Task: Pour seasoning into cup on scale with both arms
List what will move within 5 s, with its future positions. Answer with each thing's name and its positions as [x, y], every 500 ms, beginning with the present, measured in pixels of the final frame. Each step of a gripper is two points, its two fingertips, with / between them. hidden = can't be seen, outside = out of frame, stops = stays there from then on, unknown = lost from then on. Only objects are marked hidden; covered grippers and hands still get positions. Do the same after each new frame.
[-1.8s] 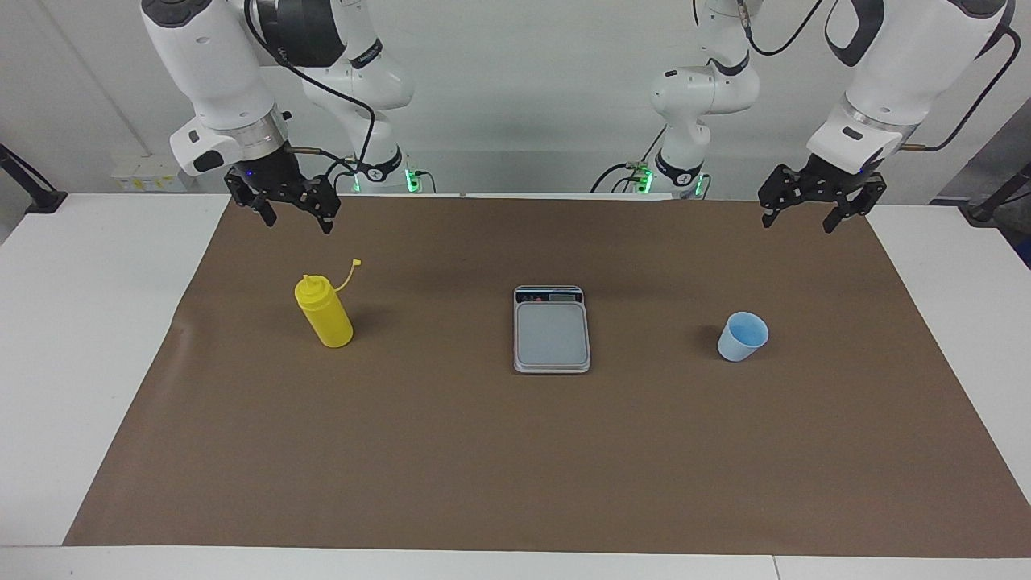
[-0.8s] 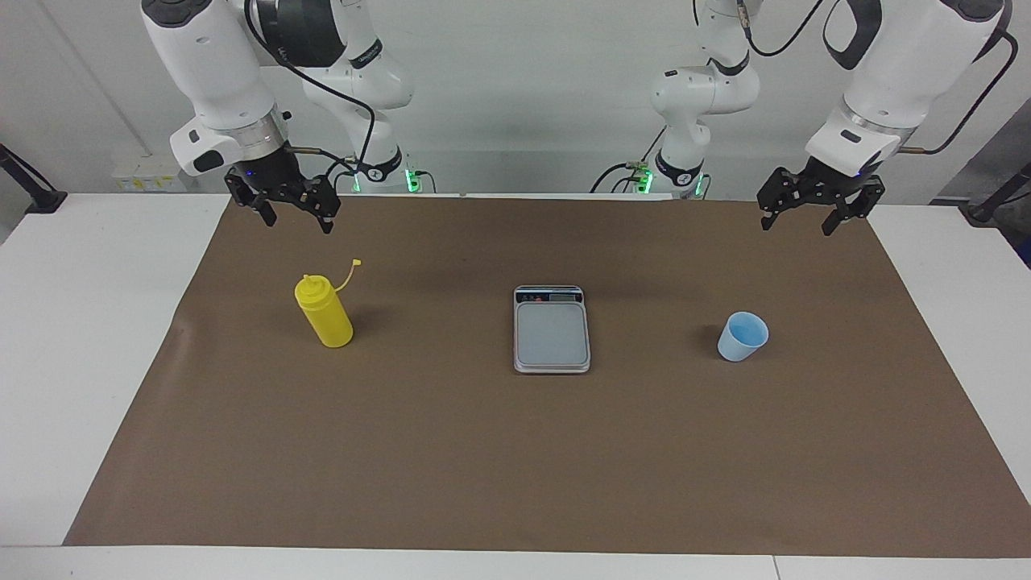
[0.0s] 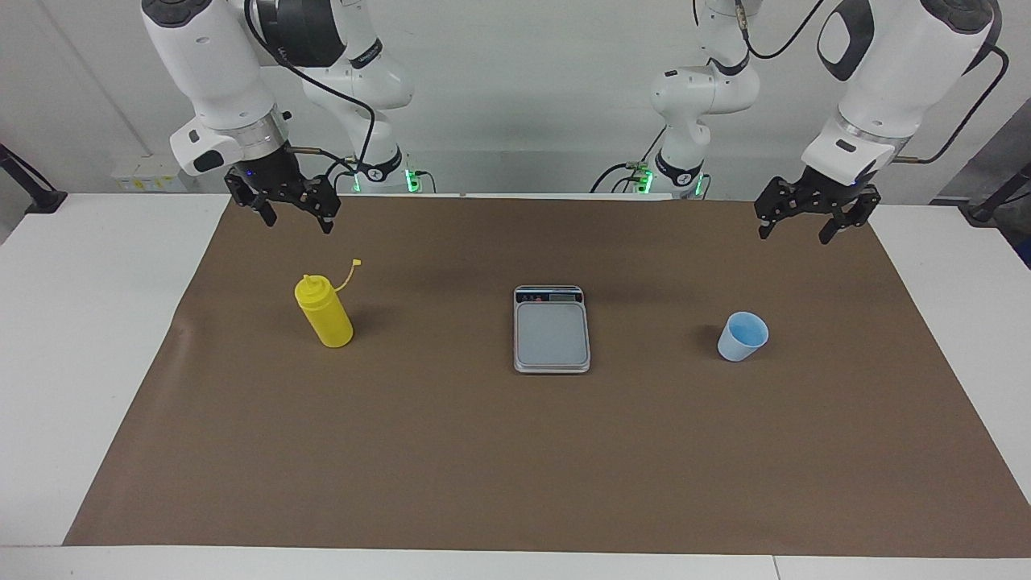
light blue cup: [743, 337] [743, 337] [743, 337] [743, 337] [743, 337] [743, 337] [745, 338] [690, 321] [625, 305] [573, 313] [558, 329]
robot's left gripper: [767, 235]/[824, 238] [777, 239]/[834, 241] [777, 252]/[832, 253] [769, 319]/[817, 318] [754, 337]/[797, 332] [747, 343]/[780, 338] [762, 342]/[763, 342] [751, 330]/[753, 330] [641, 309]/[643, 309] [588, 321]/[589, 321] [573, 334]/[575, 334]

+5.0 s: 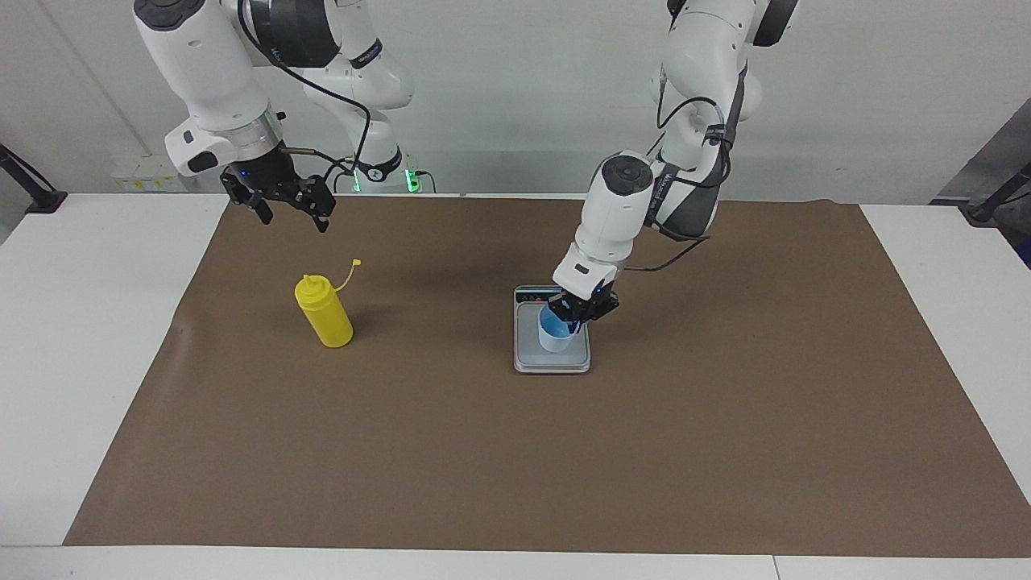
yellow squeeze bottle: [324, 311] [324, 311] [324, 311] [324, 311] [324, 311] [324, 311] [323, 311] [331, 309] [375, 336] [452, 364] [505, 388]
robot's left gripper: [573, 334]/[575, 334] [576, 339]/[577, 339] [564, 338]/[599, 335] [654, 310]/[704, 309] [733, 282]/[785, 283] [766, 240]/[822, 242] [767, 227]/[824, 230] stops
robot's right gripper: [270, 220]/[322, 228] [279, 222]/[312, 244] [246, 259]/[262, 294] [253, 294]/[264, 331] [292, 309]/[301, 346] [316, 299]/[323, 337] [331, 301]/[334, 326] [335, 295]/[337, 317] [375, 330]/[371, 354] [470, 360]/[463, 381] [520, 385]/[516, 398]

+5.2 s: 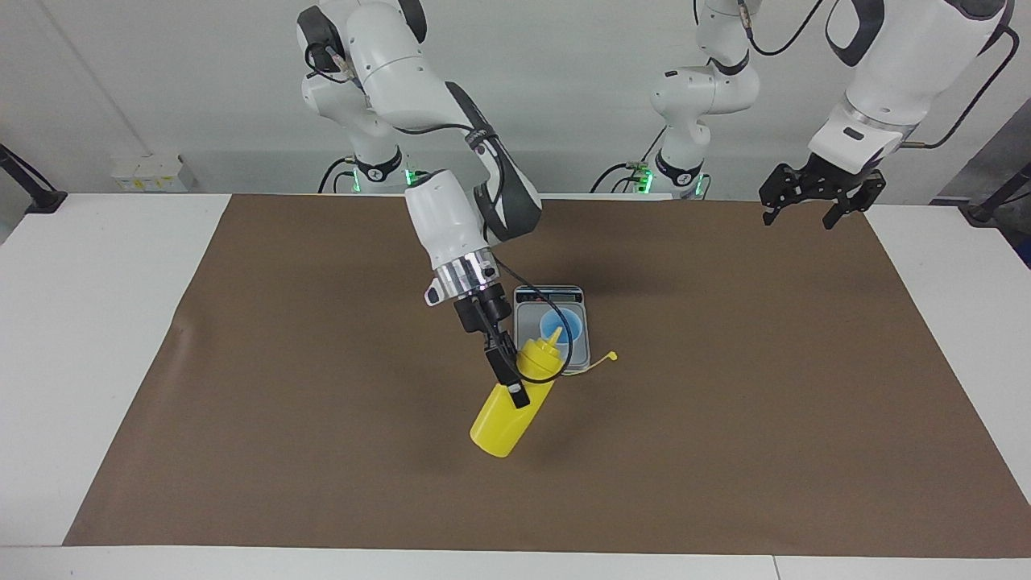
yellow squeeze bottle: [515, 400] [521, 401] [541, 392] [537, 393] [547, 388] [540, 391] [534, 385] [512, 370] [483, 355] [448, 347] [408, 329]
robot's right gripper: [523, 397]/[523, 406] [537, 400]/[543, 401] [542, 396]/[556, 394] [536, 397]/[552, 395] [546, 392]/[565, 388] [540, 394]/[559, 390] [536, 387]/[550, 385] [512, 372]/[524, 373] [487, 356]/[499, 360] [449, 350]/[464, 351] [404, 330]/[425, 331]

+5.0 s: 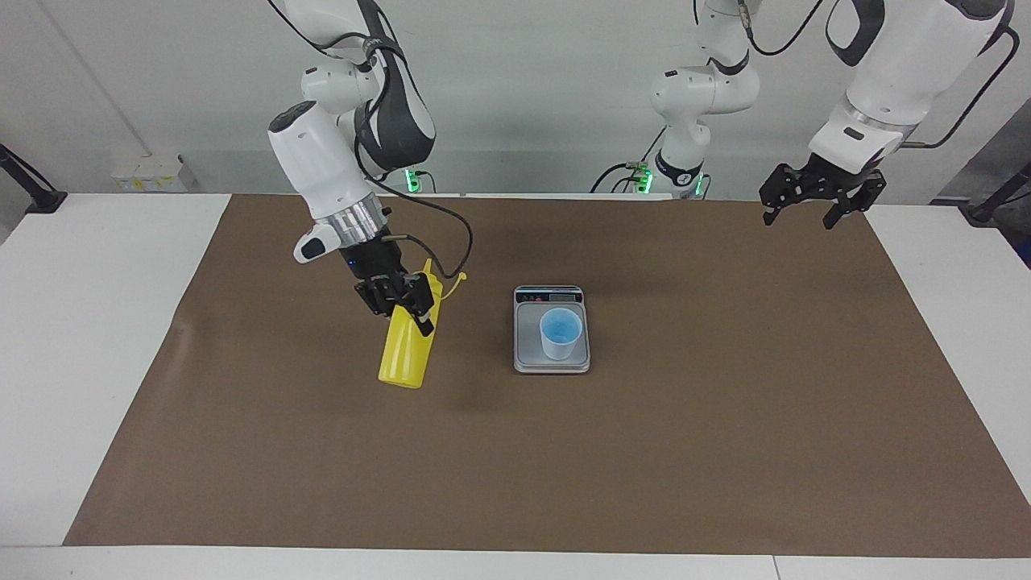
yellow squeeze bottle: [411, 330] [381, 312] [344, 287] [303, 268] [292, 280] [305, 299] [298, 303] stops
robot's right gripper: [407, 332]/[428, 333] [378, 315]/[403, 317] [333, 280]/[356, 286] [296, 253]/[312, 266] [297, 274]/[302, 292] [318, 293]/[315, 316] [310, 298]/[305, 318] [290, 272]/[282, 313] [260, 256]/[254, 294] [281, 227]/[295, 258] [320, 224]/[349, 246]

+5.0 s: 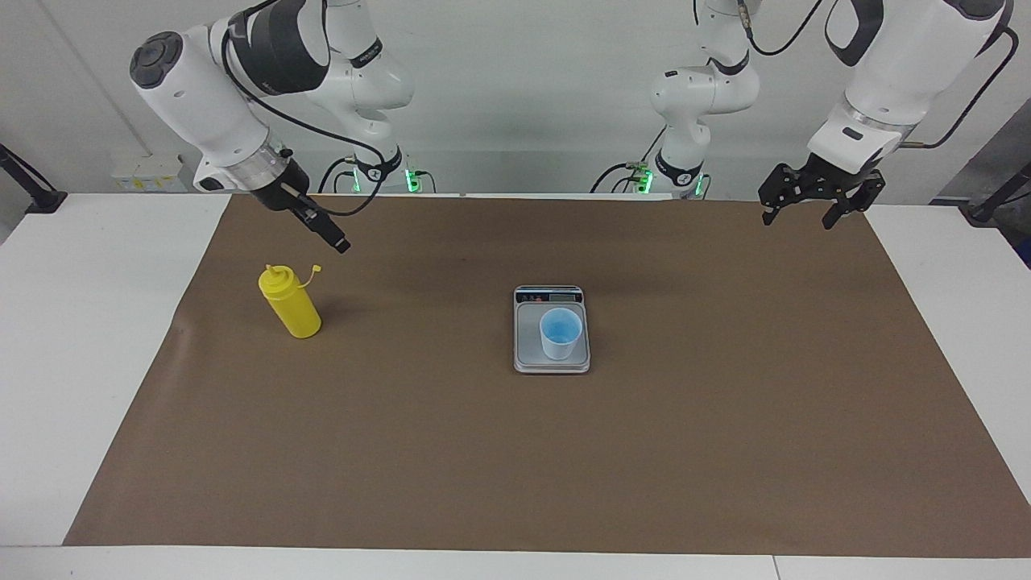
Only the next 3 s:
robot's right gripper: [318, 224]/[345, 248] [300, 215]/[348, 230] [287, 201]/[342, 210] stops

